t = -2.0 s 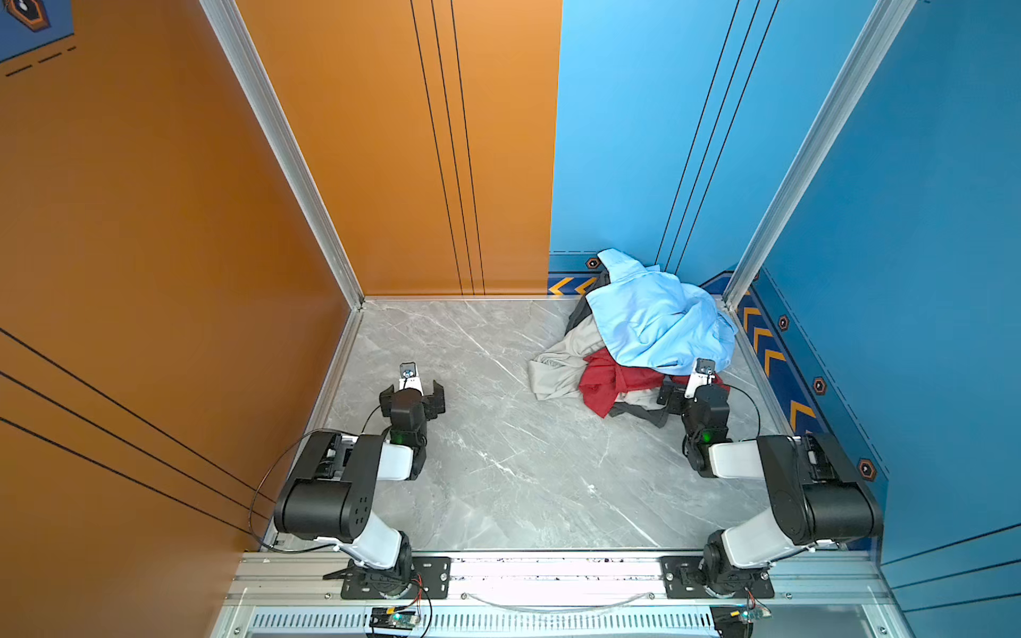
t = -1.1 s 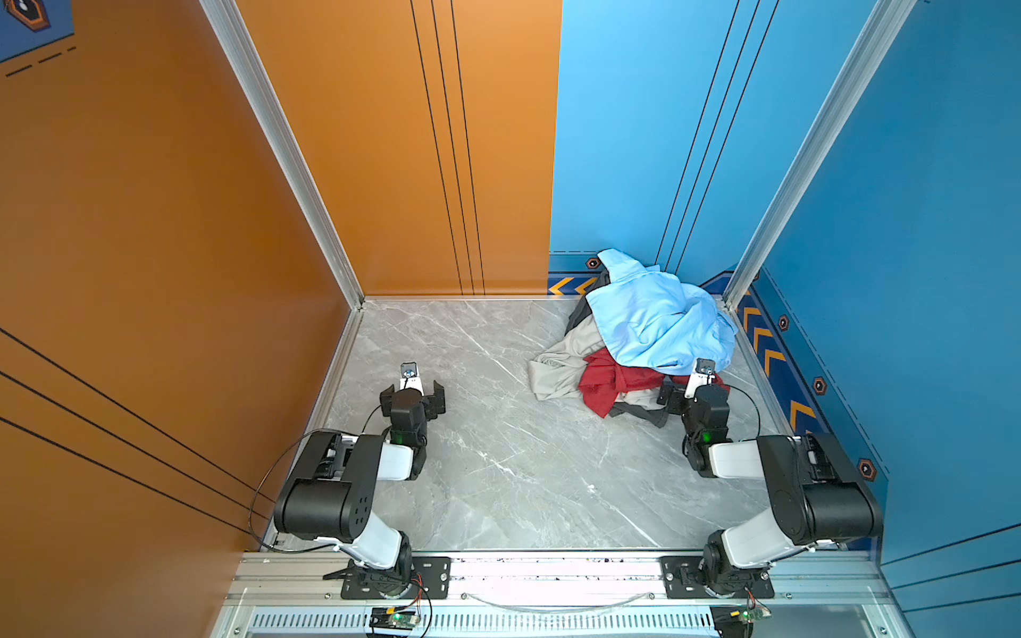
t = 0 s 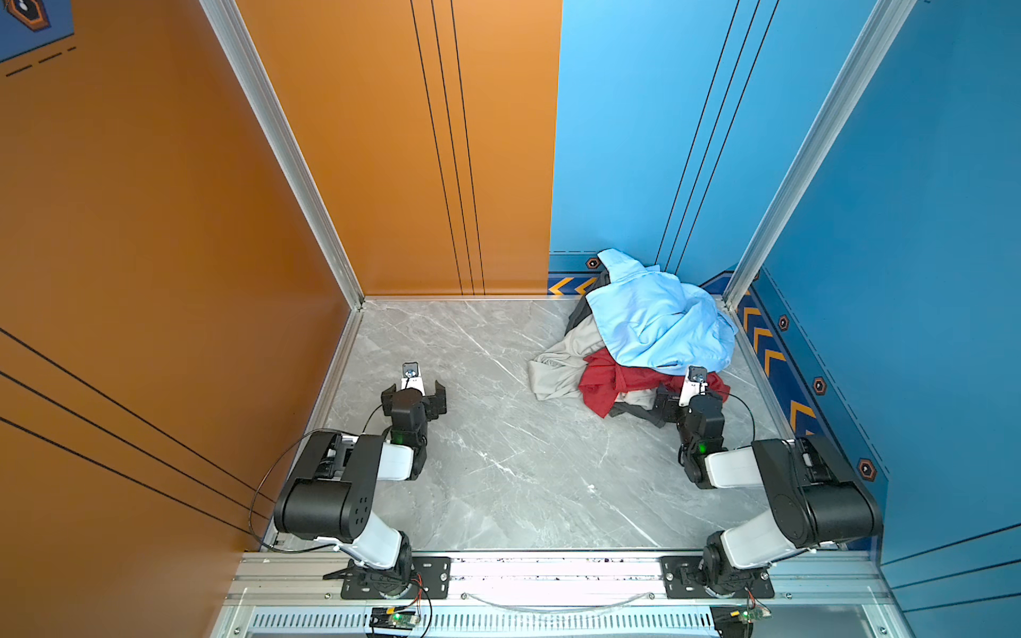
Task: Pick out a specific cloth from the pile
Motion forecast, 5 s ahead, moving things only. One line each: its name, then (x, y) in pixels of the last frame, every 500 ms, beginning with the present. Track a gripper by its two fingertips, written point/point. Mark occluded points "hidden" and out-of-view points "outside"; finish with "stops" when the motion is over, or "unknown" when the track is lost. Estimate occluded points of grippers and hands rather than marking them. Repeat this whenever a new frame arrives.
light grey cloth: (577, 365) (577, 365) (577, 365) (577, 365) (577, 365) (577, 365) (578, 365) (582, 357) (597, 332) (616, 297) (619, 281)
red cloth: (638, 380) (638, 380) (638, 380) (638, 380) (638, 380) (638, 380) (638, 380) (638, 380) (638, 380) (659, 378) (662, 378)
robot's left gripper: (397, 387)/(436, 384) (392, 363)/(433, 360) (420, 349)/(461, 346) (485, 344)/(525, 347) (546, 343)/(580, 350) (568, 336)/(593, 340) (572, 342)/(589, 345) (586, 330)/(587, 330) (606, 286)/(608, 286) (624, 231)/(626, 231) (622, 212)/(623, 212)
robot's right gripper: (661, 384)/(701, 388) (670, 374)/(714, 380) (687, 349)/(734, 359) (679, 335)/(723, 348) (670, 346)/(712, 358) (668, 351)/(709, 362) (667, 350)/(707, 360) (668, 346)/(708, 356) (670, 342)/(711, 353) (668, 321)/(710, 329) (655, 297)/(695, 298)

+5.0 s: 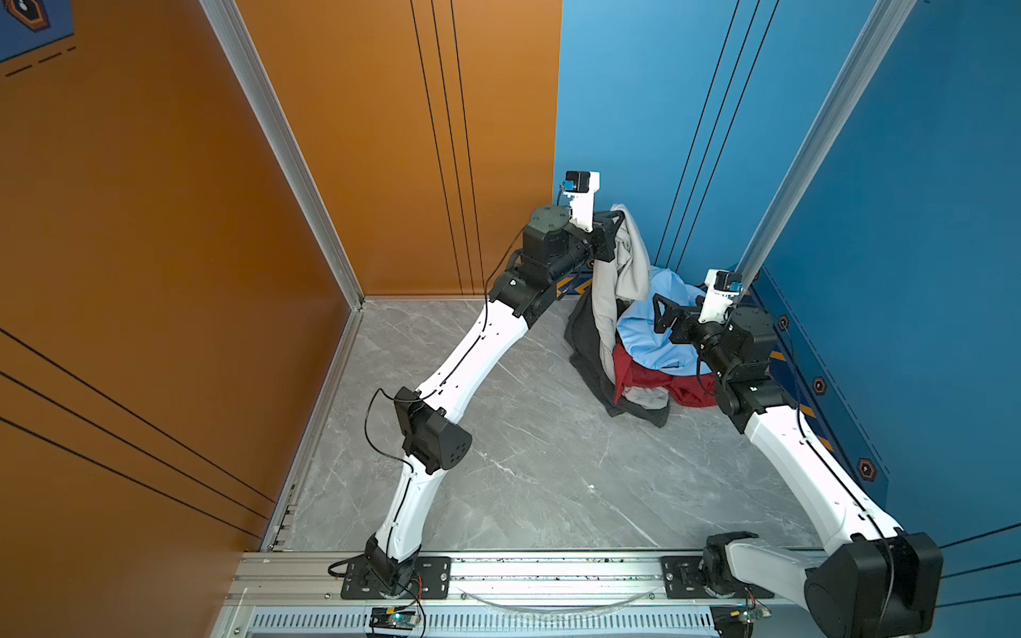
light grey cloth: (619, 281) (619, 279) (619, 278) (626, 271) (633, 268) (629, 249) (636, 215) (622, 194) (602, 208) (605, 226) (533, 263)
robot's left gripper: (622, 212)/(623, 212) (620, 211)/(622, 211) (624, 214)/(625, 214) (621, 219)/(623, 219) (612, 238)/(613, 239) (598, 268)/(599, 269) (571, 307)/(599, 314) (559, 302)/(590, 310) (590, 277)/(609, 282) (561, 260)/(563, 261) (489, 242)/(491, 242)
robot's right gripper: (655, 297)/(695, 298) (613, 331)/(652, 315) (601, 319)/(638, 308) (614, 282)/(654, 275) (645, 253)/(648, 252) (651, 222)/(654, 221) (661, 179)/(665, 179) (648, 150)/(652, 150) (614, 161)/(618, 161) (635, 191)/(639, 191) (564, 232)/(567, 231)

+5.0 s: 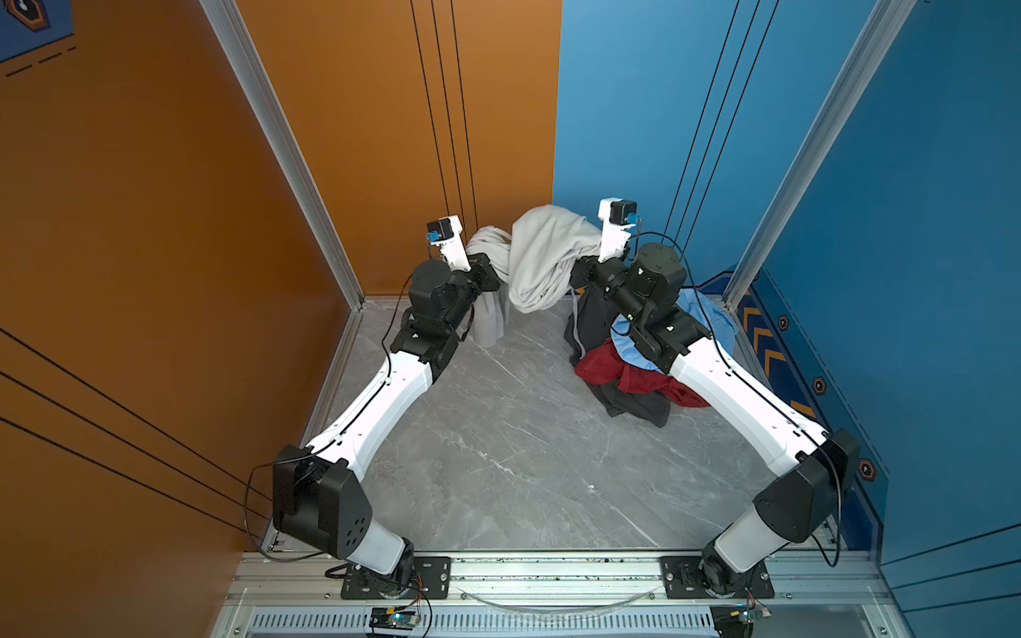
light grey cloth: (533, 263) (436, 330) (375, 351) (388, 400) (409, 410) (411, 389) (406, 399) (404, 405) (407, 405) (410, 413) (413, 399)
robot's left gripper: (489, 242)/(491, 242) (401, 296)/(403, 295) (336, 344)/(338, 342) (342, 388)/(345, 387) (373, 407)/(385, 398) (370, 368)/(403, 345) (368, 370)/(399, 344) (357, 378)/(384, 347) (369, 388)/(397, 358) (386, 393)/(418, 368) (403, 416)/(438, 396)
robot's right gripper: (564, 232)/(567, 231) (460, 299)/(463, 297) (393, 300)/(397, 299) (405, 349)/(407, 348) (436, 368)/(439, 367) (436, 358)/(439, 356) (433, 365)/(436, 363) (419, 390)/(424, 386) (424, 392)/(448, 376) (434, 366)/(459, 354) (536, 323)/(563, 323)

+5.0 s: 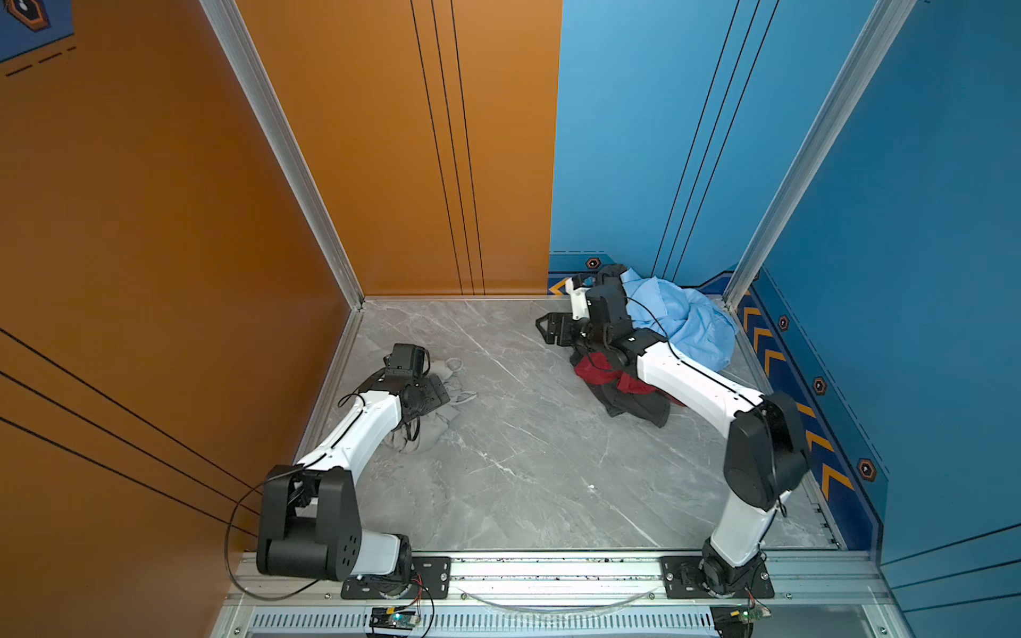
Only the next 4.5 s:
light grey cloth: (413, 399) (414, 379) (415, 372) (413, 368) stops
robot's left gripper: (403, 416)/(438, 396) (399, 383)/(432, 368) (396, 363)/(431, 351) (390, 346)/(431, 337) (386, 367)/(427, 360) (393, 383)/(433, 378) (394, 387)/(433, 383) (386, 387)/(424, 380) (402, 384)/(440, 382) (401, 383)/(439, 381)
robot's right gripper: (536, 323)/(563, 323) (600, 317)/(630, 319) (649, 328)/(689, 334) (675, 351)/(717, 359) (672, 372)/(714, 379) (668, 384)/(710, 391) (668, 385)/(709, 392) (660, 388)/(701, 392) (668, 378)/(708, 384) (667, 378)/(707, 384)

